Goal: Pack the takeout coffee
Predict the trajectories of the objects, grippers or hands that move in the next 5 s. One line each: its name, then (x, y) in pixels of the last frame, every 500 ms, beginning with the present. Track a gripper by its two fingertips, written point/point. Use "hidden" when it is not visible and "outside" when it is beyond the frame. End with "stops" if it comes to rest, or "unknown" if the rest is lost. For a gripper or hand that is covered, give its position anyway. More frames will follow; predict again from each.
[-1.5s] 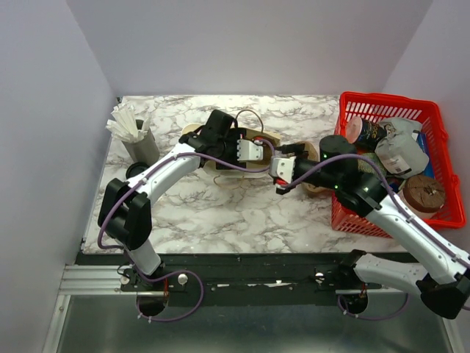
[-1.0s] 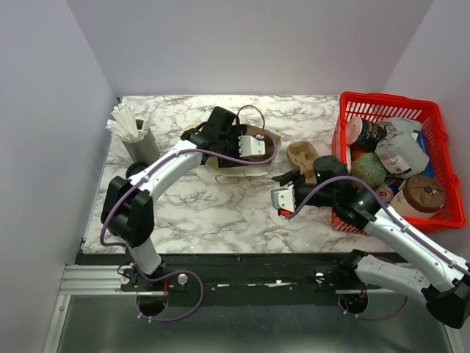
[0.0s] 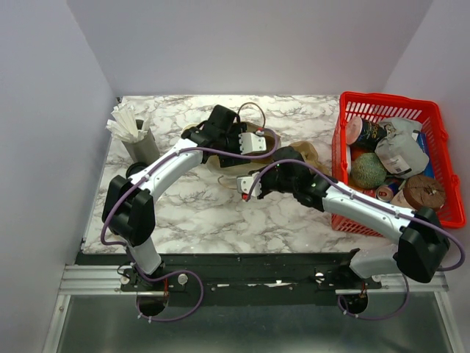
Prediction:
brown paper bag: (245, 155) (246, 159) (248, 163) (250, 166) (250, 166) (246, 164) (244, 163) (244, 162) (247, 162) (249, 161) (243, 163)
robot's left gripper: (234, 141)/(236, 161) (232, 145)/(234, 166) (233, 151)/(231, 172) (236, 154)/(232, 174) (236, 152)/(234, 172) (233, 147)/(235, 172) (233, 151)/(235, 176) (231, 149)/(232, 175) (239, 149)/(239, 176) (238, 140)/(241, 167) (222, 108)/(233, 134)
robot's right gripper: (249, 176)/(249, 173) (252, 178)/(252, 178) (254, 188)/(254, 188) (255, 188)/(255, 188) (256, 188)/(256, 188) (255, 187)/(255, 187) (254, 184)/(254, 184) (254, 184)/(254, 184) (254, 184)/(254, 184) (255, 181)/(255, 181) (257, 166)/(257, 166)

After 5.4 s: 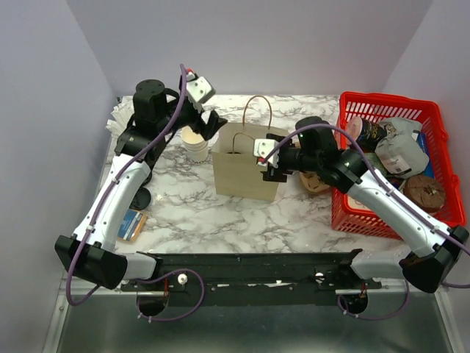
white wrapped straw: (137, 135) hidden (137, 135) (137, 135) (137, 135) (136, 131) (140, 115) (152, 93) (172, 83) (213, 105) (242, 153)
white wrapped straw: hidden hidden (140, 135) (140, 135) (140, 135) (140, 134) (150, 139) (171, 154) stops
robot's left gripper: (209, 96)/(226, 119) (158, 76)/(184, 89) (139, 108)/(159, 115) (127, 119)/(144, 132) (137, 129)/(145, 137) (141, 133)/(141, 133) (131, 100)/(131, 100) (138, 75)/(138, 75) (158, 72)/(158, 72) (182, 87)/(182, 87) (224, 99)/(229, 115)
robot's right gripper: (261, 171)/(263, 148) (291, 107)/(308, 86) (287, 116)/(303, 100) (286, 119)/(302, 104) (286, 120)/(302, 105) (286, 120)/(302, 105) (284, 120)/(300, 106) (284, 119)/(300, 104) (283, 119)/(299, 104) (288, 108)/(306, 95) (290, 104)/(309, 91)

